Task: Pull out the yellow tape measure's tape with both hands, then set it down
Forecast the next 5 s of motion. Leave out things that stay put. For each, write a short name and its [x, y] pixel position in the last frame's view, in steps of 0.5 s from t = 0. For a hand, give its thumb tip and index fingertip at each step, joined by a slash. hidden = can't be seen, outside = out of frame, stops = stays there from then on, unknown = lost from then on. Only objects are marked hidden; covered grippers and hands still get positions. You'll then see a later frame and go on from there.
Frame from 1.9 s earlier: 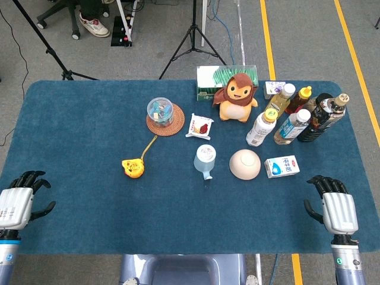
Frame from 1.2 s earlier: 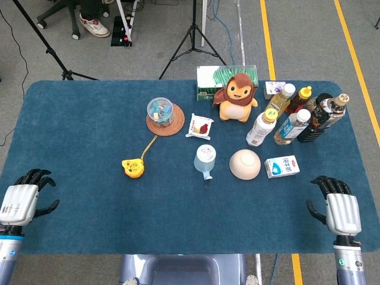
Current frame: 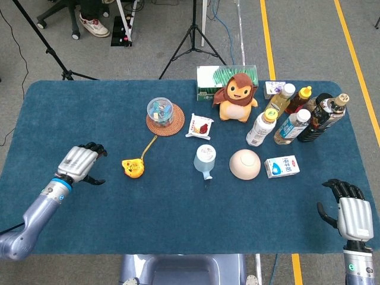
yellow tape measure: [134, 168] [134, 168] [134, 168] [132, 172] [133, 175] [134, 176] [134, 176] [134, 177] [137, 176] stops
left robot hand: [104, 181]/[106, 155] [124, 178]/[127, 151] [131, 183]/[132, 158] [123, 193]/[125, 166] [124, 205]/[127, 178] [122, 193]/[136, 166] [115, 186]/[135, 157] [121, 186]/[143, 157] [136, 185]/[157, 156] [134, 185]/[155, 156] [130, 186]/[148, 157]
right robot hand: [319, 203]/[322, 184] [322, 202]/[326, 184] [324, 204]/[329, 185] [325, 206]/[330, 187] [325, 206]/[331, 187] [326, 207]/[332, 188] [326, 207]/[332, 188] [329, 208]/[334, 190] [331, 209]/[337, 191] [330, 209]/[336, 191] [328, 209]/[334, 191]

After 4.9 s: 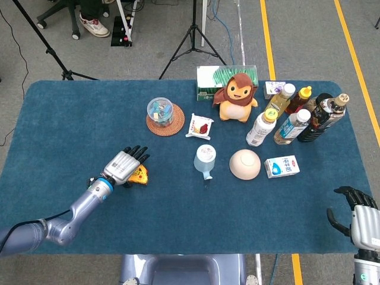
yellow tape measure: [137, 175] [137, 175] [139, 174] [139, 170] [145, 165] [162, 164] [174, 164] [180, 165] [186, 165] [192, 165] [198, 165]
left robot hand: [130, 186]/[149, 156] [132, 185]/[145, 161] [134, 184]/[145, 163] [134, 179]/[146, 158] [140, 174]/[154, 153] [156, 173]/[171, 152] [168, 173]/[182, 152] [174, 174]/[188, 152] [180, 175]/[193, 152] [186, 175]/[199, 151] [192, 176]/[204, 151]
right robot hand: [328, 208]/[334, 191] [328, 209]/[334, 191] [328, 209]/[334, 190] [322, 206]/[327, 187] [301, 200]/[304, 180] [275, 195]/[276, 171] [254, 196]/[256, 166] [240, 193]/[247, 157] [228, 188]/[240, 147] [217, 185]/[231, 143] [209, 182]/[225, 142]

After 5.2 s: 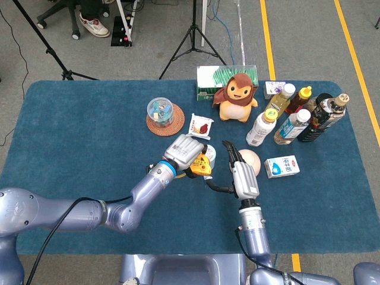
yellow tape measure: [200, 165] [204, 168] [202, 169] [200, 169] [197, 167] [195, 166] [194, 164] [194, 163] [192, 162] [186, 159] [174, 157]
left robot hand: [194, 176]/[205, 151] [199, 179]/[209, 154] [197, 180]/[206, 155] [195, 180]/[203, 155] [191, 179]/[201, 153] [189, 178]/[198, 152] [189, 176]/[198, 150] [189, 175]/[198, 150] [187, 174]/[196, 148] [180, 171]/[189, 146] [168, 169]/[177, 143]
right robot hand: [207, 180]/[223, 141] [207, 180]/[223, 140] [207, 179]/[222, 141] [208, 178]/[222, 142] [211, 172]/[221, 144] [216, 169]/[218, 152] [218, 167]/[218, 159] [220, 166]/[220, 162] [223, 166]/[222, 162] [227, 165]/[227, 161] [232, 164]/[233, 160]

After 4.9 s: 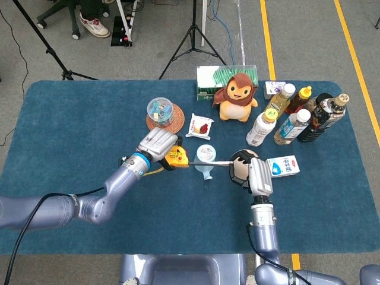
yellow tape measure: [177, 157] [161, 154] [147, 152] [136, 149] [128, 147] [140, 148] [156, 150] [174, 153] [177, 152] [157, 153] [133, 158]
left robot hand: [172, 169]/[180, 144] [155, 166]/[164, 141] [142, 164]/[150, 138] [131, 160]/[139, 135] [122, 158]/[129, 133] [135, 160]/[142, 134] [151, 162]/[159, 137] [169, 165]/[176, 139] [172, 164]/[180, 138] [152, 165]/[159, 139] [127, 169]/[134, 144]
right robot hand: [231, 164]/[232, 160] [239, 162]/[239, 159] [247, 161]/[247, 157] [253, 160]/[253, 156] [256, 159]/[256, 156] [250, 160]/[250, 156] [240, 161]/[240, 157] [225, 164]/[224, 156] [223, 165]/[225, 143] [238, 161]/[240, 137] [252, 160]/[252, 139]

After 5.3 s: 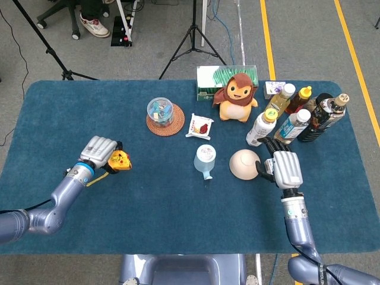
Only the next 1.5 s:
yellow tape measure: [119, 161] [114, 167] [115, 171] [115, 170]
left robot hand: [114, 172]/[121, 147] [107, 176]/[115, 151] [93, 165]/[94, 139] [62, 173]/[57, 152]
right robot hand: [257, 162]/[258, 140] [262, 161]/[263, 139] [272, 163]/[272, 144] [288, 171]/[289, 156]

